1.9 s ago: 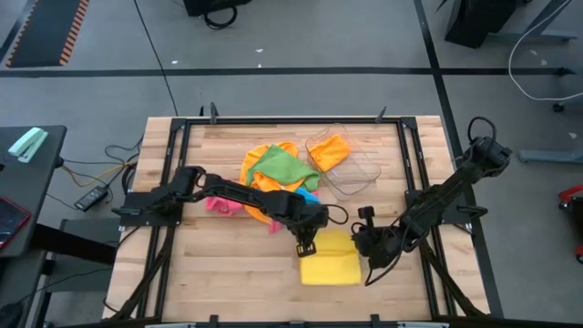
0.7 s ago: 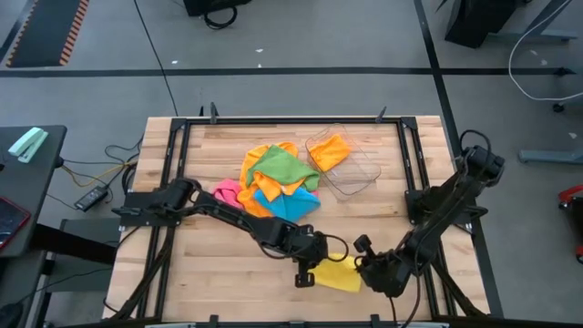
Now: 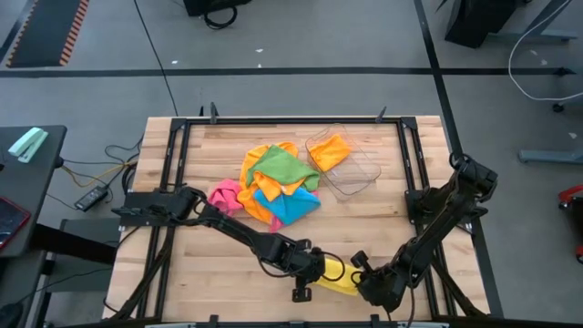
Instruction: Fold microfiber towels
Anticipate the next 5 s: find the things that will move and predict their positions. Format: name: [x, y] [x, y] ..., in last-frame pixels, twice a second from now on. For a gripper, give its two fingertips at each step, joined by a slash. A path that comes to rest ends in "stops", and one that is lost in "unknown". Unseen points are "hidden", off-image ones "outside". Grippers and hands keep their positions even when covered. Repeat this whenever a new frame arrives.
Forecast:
robot's left gripper: [314, 277]/[314, 279] [313, 278]/[313, 281] [313, 274]/[314, 281] [313, 274]/[314, 281] [323, 276]/[324, 287] [317, 261]/[318, 269] [315, 261]/[317, 269] [315, 261]/[316, 270] [317, 265]/[318, 274] [315, 281]/[315, 288] [309, 267]/[309, 271]
robot's right gripper: [357, 288]/[357, 287] [358, 290]/[357, 290] [366, 300]/[361, 292] [347, 288]/[344, 280] [350, 283]/[349, 275] [349, 283]/[348, 275] [361, 287]/[359, 280] [372, 292]/[370, 285] [362, 300]/[359, 291] [343, 264]/[343, 256] [350, 262]/[350, 254]

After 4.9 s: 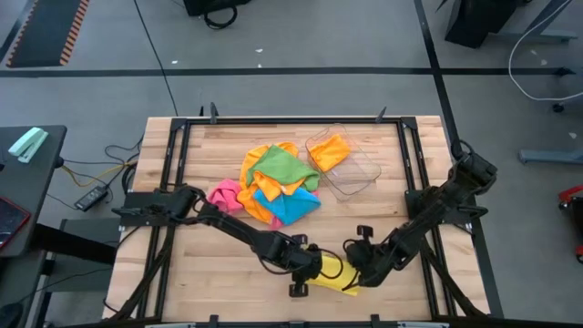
robot's left gripper: [309, 269]/[309, 274] [316, 253]/[316, 257] [328, 244]/[328, 247] [327, 261]/[326, 265] [325, 265]/[325, 268] [326, 264]/[325, 267] [326, 268]/[326, 271] [327, 277]/[327, 280] [327, 271]/[327, 273] [331, 282]/[332, 283] [326, 281]/[326, 282]
robot's right gripper: [349, 261]/[349, 254] [356, 272]/[356, 264] [355, 280]/[355, 274] [359, 298]/[357, 293] [353, 308]/[345, 293] [348, 299]/[343, 288] [345, 293]/[345, 292] [349, 303]/[349, 303] [346, 300]/[346, 299] [341, 296]/[341, 295] [334, 288]/[334, 287]

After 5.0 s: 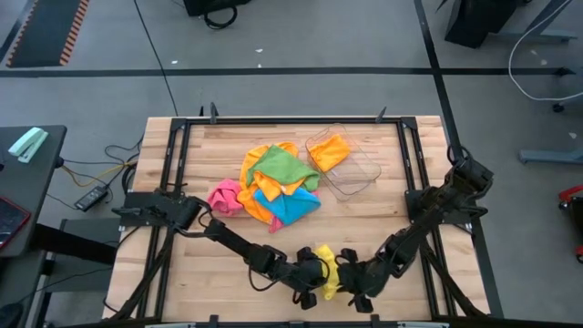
robot's left gripper: [326, 281]/[326, 282] [324, 285]/[325, 287] [311, 280]/[311, 282] [308, 266]/[308, 268] [310, 263]/[310, 264] [309, 265]/[309, 266] [309, 268]/[309, 268] [309, 268]/[309, 269] [310, 268]/[311, 270] [318, 274]/[318, 276] [309, 265]/[309, 266]
robot's right gripper: [334, 288]/[334, 287] [328, 275]/[328, 274] [329, 278]/[329, 277] [331, 280]/[330, 279] [326, 274]/[326, 274] [321, 268]/[320, 267] [318, 266]/[317, 264] [315, 261]/[312, 252] stops

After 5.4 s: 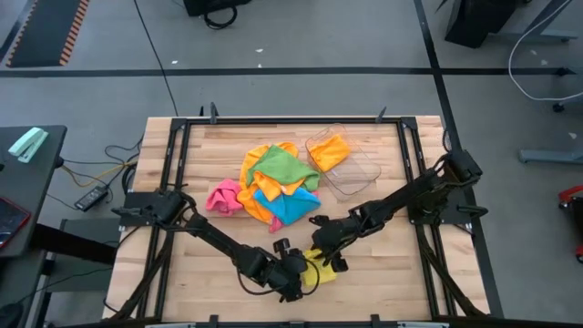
yellow microfiber towel: [318, 267] [318, 264] [316, 258] [315, 254] [319, 251] [320, 249] stops
robot's left gripper: [303, 267]/[303, 267] [305, 266]/[305, 266] [308, 266]/[308, 267] [309, 265]/[310, 265] [318, 254]/[319, 257] [312, 239]/[312, 240] [313, 243]/[314, 244] [314, 245]/[315, 248] [310, 246]/[310, 252] [312, 245]/[312, 249] [311, 245]/[312, 247]
robot's right gripper: [315, 259]/[312, 250] [323, 277]/[320, 269] [316, 262]/[315, 252] [316, 261]/[315, 246] [319, 260]/[319, 245] [323, 256]/[322, 241] [316, 245]/[316, 231] [315, 243]/[315, 230] [315, 243]/[316, 230] [316, 244]/[316, 231] [316, 236]/[315, 223]

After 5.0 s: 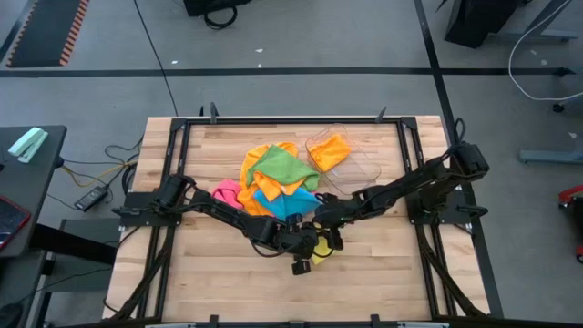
yellow microfiber towel: [322, 246] [322, 246] [323, 247] [323, 244] [324, 231] [327, 187] [340, 170] [347, 177] [348, 184] [351, 189] [351, 189]
robot's left gripper: [311, 245]/[312, 247] [311, 247]/[311, 248] [311, 247]/[311, 248] [305, 248]/[305, 249] [302, 254]/[302, 254] [306, 254]/[307, 255] [310, 250]/[310, 252] [309, 229]/[309, 230] [307, 203]/[307, 203] [309, 196]/[309, 196] [308, 197]/[308, 197]
robot's right gripper: [316, 236]/[314, 223] [319, 238]/[315, 223] [321, 245]/[318, 230] [321, 240]/[321, 239] [324, 220]/[324, 219] [330, 174]/[331, 173] [352, 164]/[352, 163] [351, 175]/[351, 174] [351, 183]/[353, 182] [354, 188]/[362, 184] [348, 178]/[355, 173]

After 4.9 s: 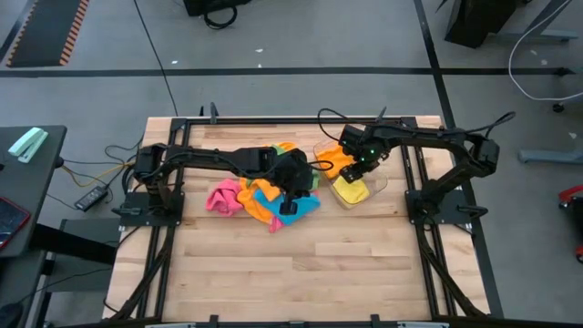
robot's left gripper: [309, 196]/[309, 197] [309, 196]/[308, 198] [309, 195]/[309, 197] [308, 196]/[308, 197] [308, 196]/[308, 197] [308, 196]/[308, 197] [308, 195]/[308, 197] [305, 197]/[305, 198] [299, 191]/[299, 196] [292, 200]/[291, 207] [293, 195]/[294, 200]
robot's right gripper: [353, 179]/[361, 174] [344, 180]/[350, 175] [348, 186]/[349, 184] [361, 191]/[362, 191] [365, 185]/[366, 185] [363, 189]/[363, 188] [361, 186]/[367, 181] [360, 175]/[367, 170] [329, 162]/[333, 156] [314, 189]/[316, 185] [316, 202]/[317, 198]

